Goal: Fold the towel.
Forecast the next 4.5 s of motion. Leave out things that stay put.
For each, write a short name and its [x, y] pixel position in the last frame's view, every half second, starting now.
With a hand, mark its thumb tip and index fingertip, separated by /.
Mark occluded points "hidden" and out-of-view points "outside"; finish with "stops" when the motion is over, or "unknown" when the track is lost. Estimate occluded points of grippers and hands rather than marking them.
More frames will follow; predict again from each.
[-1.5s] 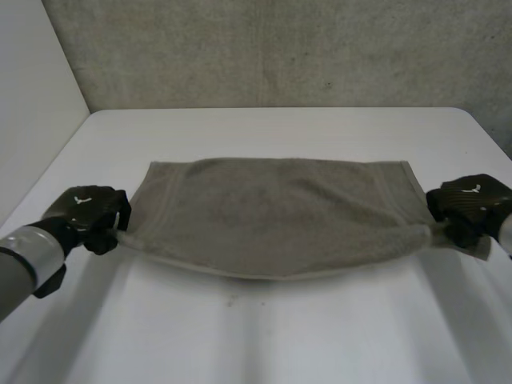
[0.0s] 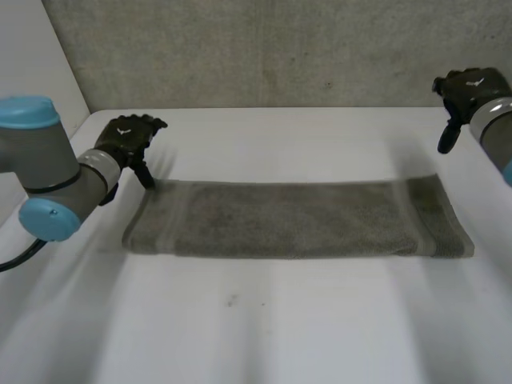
gray towel: [297, 219] [297, 219] [323, 225] [342, 230] [314, 234] [297, 234] [282, 234] [269, 239] stops
left robot hand: [151, 187]/[166, 126] [146, 243]/[166, 174] [147, 251]/[164, 179] [149, 251]/[165, 177] [160, 256]/[178, 179] [166, 251]/[182, 171] [172, 243]/[183, 160] [162, 234]/[168, 148] [182, 215]/[182, 131] [233, 251]/[235, 179]
right robot hand: [442, 150]/[435, 89] [440, 249]/[426, 200] [464, 218]/[451, 200] [388, 173]/[368, 148] [397, 249]/[374, 188] [354, 250]/[333, 198] [297, 232]/[281, 202] [218, 261]/[204, 253] [285, 245]/[257, 167] [310, 249]/[290, 182]

